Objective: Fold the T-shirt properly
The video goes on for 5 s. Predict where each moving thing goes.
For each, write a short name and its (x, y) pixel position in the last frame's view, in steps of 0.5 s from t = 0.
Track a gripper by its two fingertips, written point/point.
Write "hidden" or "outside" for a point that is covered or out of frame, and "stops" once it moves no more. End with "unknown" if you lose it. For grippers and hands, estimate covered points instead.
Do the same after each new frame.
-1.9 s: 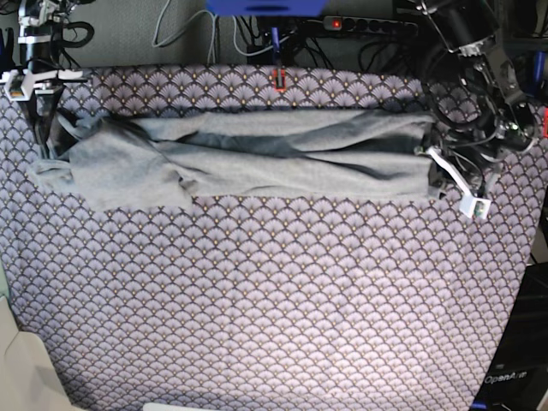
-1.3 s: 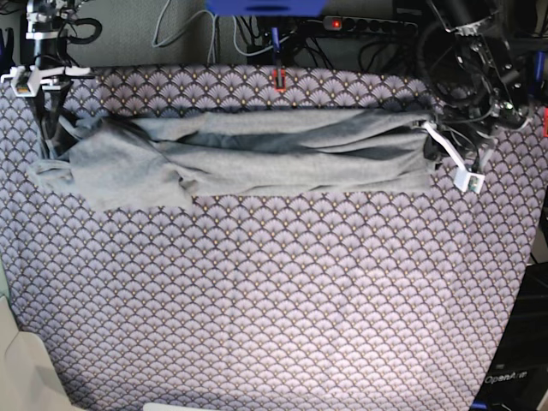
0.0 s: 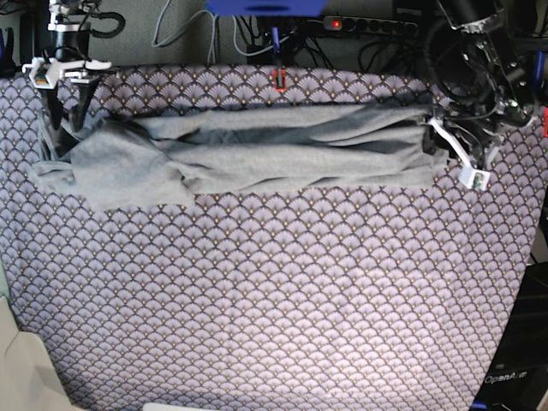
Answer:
robot's left gripper: (442, 153)/(424, 149) (441, 159)/(423, 155) (441, 159)/(423, 155) (438, 159)/(420, 155) (439, 164)/(421, 159) (455, 175)/(436, 170) (477, 172)/(459, 170) (459, 173)/(443, 172) (485, 150)/(453, 153) (463, 149)/(436, 155) (431, 158)/(406, 162)
robot's right gripper: (77, 129)/(59, 127) (87, 132)/(62, 129) (91, 140)/(66, 137) (88, 153)/(64, 150) (85, 194)/(77, 193) (106, 171)/(100, 171) stops

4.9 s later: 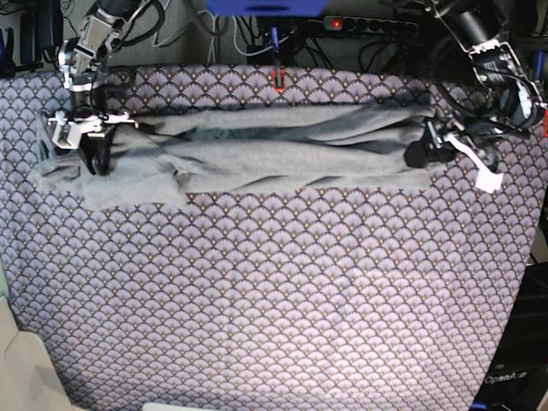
grey T-shirt: (233, 152) (217, 154) (202, 156) (187, 158) (168, 158) (164, 159) stops
robot's left gripper: (434, 158)/(407, 161) (423, 154)/(410, 157) (386, 169)/(384, 169) (294, 174)/(292, 173) (200, 167)/(198, 166) (179, 184)/(177, 183) (178, 186)/(157, 164) (281, 182)/(269, 176) (274, 179)/(274, 179) (284, 180)/(284, 180) (286, 188)/(286, 188)
robot's right gripper: (104, 168)/(98, 167) (104, 168)/(98, 167) (104, 168)/(98, 168) (103, 169)/(98, 168) (103, 169)/(98, 168) (102, 169)/(96, 168) (102, 169)/(96, 168) (101, 169)/(96, 168) (90, 174)/(85, 174) (48, 197)/(41, 197) (38, 184)/(16, 181)

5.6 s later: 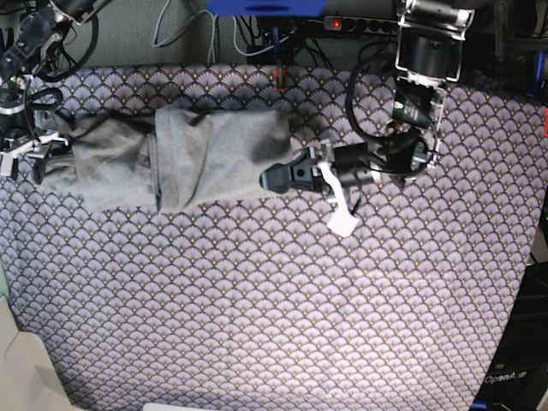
grey T-shirt: (164, 158) (164, 158) (164, 158) (164, 158) (164, 158) (164, 158) (166, 158) (172, 158) (172, 158) (191, 159) (212, 161)
robot's left gripper: (266, 183)/(265, 183) (277, 175)/(277, 175) (279, 164)/(279, 164) (279, 164)/(279, 164) (279, 164)/(279, 164) (279, 164)/(279, 164) (284, 169)/(284, 169) (291, 173)/(291, 173) (315, 194)/(315, 194) (335, 188)/(335, 188) (338, 187)/(338, 187)
robot's right gripper: (42, 181)/(20, 178) (46, 190)/(24, 185) (35, 167)/(15, 164) (55, 154)/(30, 148) (58, 163)/(33, 159) (68, 169)/(46, 162) (79, 174)/(62, 168) (80, 168)/(78, 167) (72, 174)/(69, 174) (145, 177)/(141, 178) (190, 181)/(186, 183)

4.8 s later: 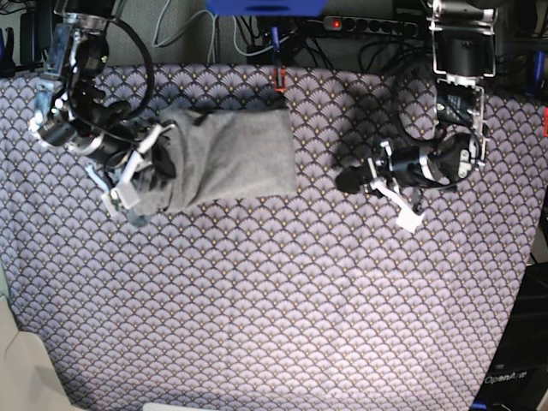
grey T-shirt: (205, 160) (222, 161) (233, 159) (241, 157) (247, 156) (252, 154) (259, 145) (260, 141) (261, 140) (260, 141) (247, 152)
robot's left gripper: (339, 187)/(339, 187) (338, 187)/(338, 187) (338, 188)/(338, 188) (338, 188)/(338, 189) (338, 188)/(338, 188) (338, 188)/(338, 188) (338, 188)/(338, 188) (347, 194)/(347, 194) stops
robot's right gripper: (175, 176)/(172, 178) (219, 157)/(216, 159) (267, 160)/(263, 163) (301, 143)/(297, 147) (319, 126)/(301, 146) (320, 155)/(301, 176) (301, 183)/(284, 204) (279, 176)/(261, 197) (264, 168)/(247, 191) (260, 160)/(253, 169) (231, 170)/(228, 174)

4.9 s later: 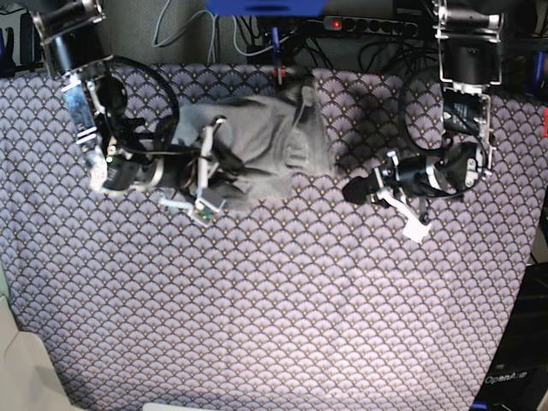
grey T-shirt: (252, 149) (231, 159) (207, 171) (193, 177) (187, 177) (181, 178) stops
robot's left gripper: (346, 198)/(346, 198) (347, 202)/(347, 202) (345, 209)/(345, 209) (342, 212)/(342, 212) (342, 211)/(342, 212) (342, 209)/(342, 210) (342, 210)/(342, 210) (342, 210)/(341, 210) (293, 207)/(293, 207) (229, 130)/(228, 129) (253, 118)/(252, 118)
robot's right gripper: (239, 170)/(236, 174) (208, 181)/(205, 185) (177, 199)/(175, 203) (167, 201)/(164, 205) (164, 191)/(147, 207) (127, 212)/(108, 230) (145, 192)/(126, 210) (137, 202)/(118, 222) (81, 219)/(65, 230) (58, 193)/(57, 194) (62, 184)/(61, 184)

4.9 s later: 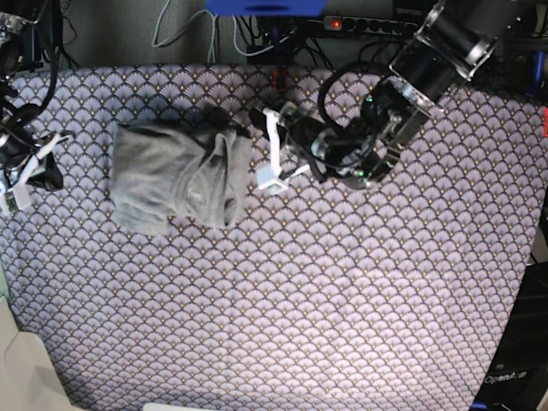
grey T-shirt: (179, 177) (179, 180) (175, 187) (174, 190) (175, 189) (174, 187) (174, 189) (178, 191) (189, 192) stops
robot's left gripper: (255, 112)/(254, 112) (249, 162)/(249, 162) (239, 194)/(239, 194) (237, 206)/(237, 206) (291, 197)/(291, 197) (235, 167)/(235, 167) (228, 168)/(228, 168) (230, 191)/(230, 191) (226, 220)/(226, 220) (307, 253)/(307, 254) (329, 215)/(329, 215)
robot's right gripper: (61, 186)/(60, 187) (63, 181)/(62, 182) (112, 143)/(111, 144) (200, 112)/(199, 113) (154, 121)/(153, 121) (98, 159)/(97, 160) (88, 190)/(87, 191) (131, 165)/(130, 165) (164, 141)/(163, 142) (162, 129)/(161, 130) (138, 160)/(137, 161)

